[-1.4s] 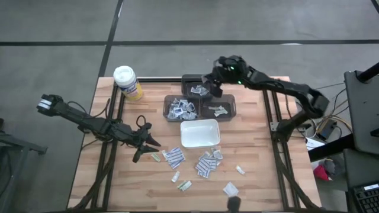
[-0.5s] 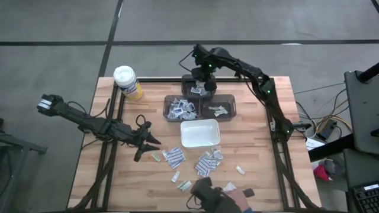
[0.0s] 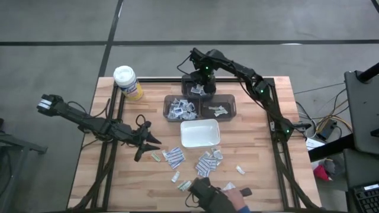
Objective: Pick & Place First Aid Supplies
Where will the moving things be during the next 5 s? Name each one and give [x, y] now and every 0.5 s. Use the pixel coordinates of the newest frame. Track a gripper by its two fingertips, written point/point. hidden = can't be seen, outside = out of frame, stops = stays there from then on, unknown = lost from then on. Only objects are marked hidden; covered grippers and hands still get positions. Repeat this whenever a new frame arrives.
robot's right gripper: [201, 85]/[201, 85] [201, 87]/[201, 87] [201, 87]/[200, 86] [201, 85]/[201, 82] [204, 86]/[204, 86] [210, 97]/[210, 97] [214, 127]/[214, 127] [223, 146]/[223, 146] [218, 158]/[218, 158] [219, 161]/[219, 161] [219, 157]/[219, 157]

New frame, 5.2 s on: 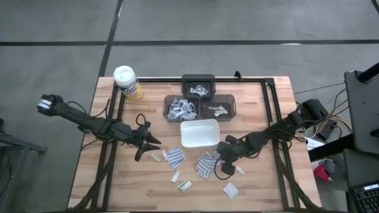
white and blue wipe packet: [217, 154] hidden hidden hidden hidden hidden hidden hidden hidden [208, 156] [199, 156]
robot's right gripper: [219, 158]/[219, 158] [219, 160]/[219, 159] [218, 161]/[219, 157] [218, 161]/[219, 157] [218, 161]/[218, 157] [216, 160]/[216, 156] [216, 159]/[217, 156] [216, 158]/[216, 158] [221, 157]/[221, 157] [220, 167]/[220, 167] [206, 163]/[206, 163]

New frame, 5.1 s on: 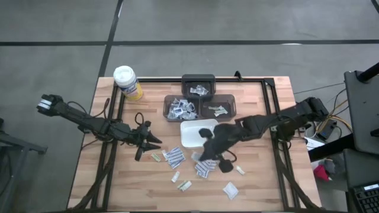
white and blue wipe packet: [196, 156] [190, 124] [184, 92] [185, 91] [185, 92] [185, 98] [185, 104] stops
robot's right gripper: [200, 161]/[200, 160] [181, 128]/[181, 128] [184, 97]/[184, 97] [189, 90]/[189, 90] [185, 96]/[185, 96] [186, 108]/[186, 108] [189, 109]/[189, 109] [190, 110]/[190, 108] [194, 108]/[194, 106] [210, 123]/[210, 123] [229, 146]/[229, 146]

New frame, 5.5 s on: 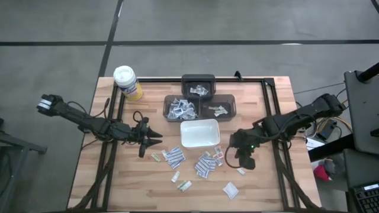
robot's right gripper: [235, 157]/[235, 157] [230, 156]/[230, 156] [227, 154]/[227, 154] [222, 155]/[222, 155] [221, 156]/[223, 154] [220, 155]/[223, 154] [222, 155]/[226, 154] [227, 156]/[229, 155] [229, 156]/[229, 156] [242, 158]/[242, 158] [241, 159]/[241, 159]

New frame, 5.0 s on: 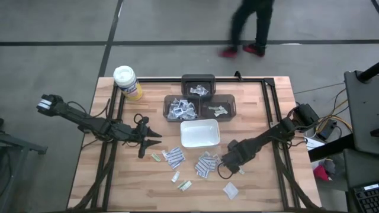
clear packet with red print: hidden hidden hidden hidden hidden hidden hidden [228, 155] [231, 144] [231, 122] [222, 93]
robot's right gripper: [241, 159]/[241, 159] [242, 159]/[242, 159] [241, 160]/[243, 158] [239, 161]/[242, 159] [239, 165]/[243, 162] [237, 164]/[241, 163] [238, 163]/[240, 163] [243, 157]/[243, 157] [238, 144]/[238, 144] [236, 119]/[236, 119] [228, 93]/[228, 93]

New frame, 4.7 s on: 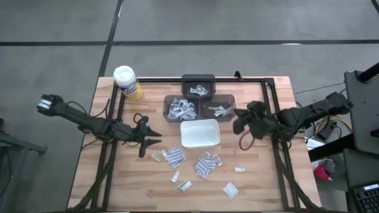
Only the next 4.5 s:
clear packet with red print: [229, 111] [217, 81] [201, 76] [195, 76] [195, 82] [195, 87] [195, 88] stops
robot's right gripper: [234, 110]/[234, 110] [223, 81]/[223, 81] [203, 72]/[203, 72] [199, 74]/[199, 74] [200, 81]/[200, 81] [204, 84]/[204, 84] [204, 83]/[204, 83] [204, 85]/[204, 85] [203, 86]/[204, 85] [204, 81]/[205, 80]

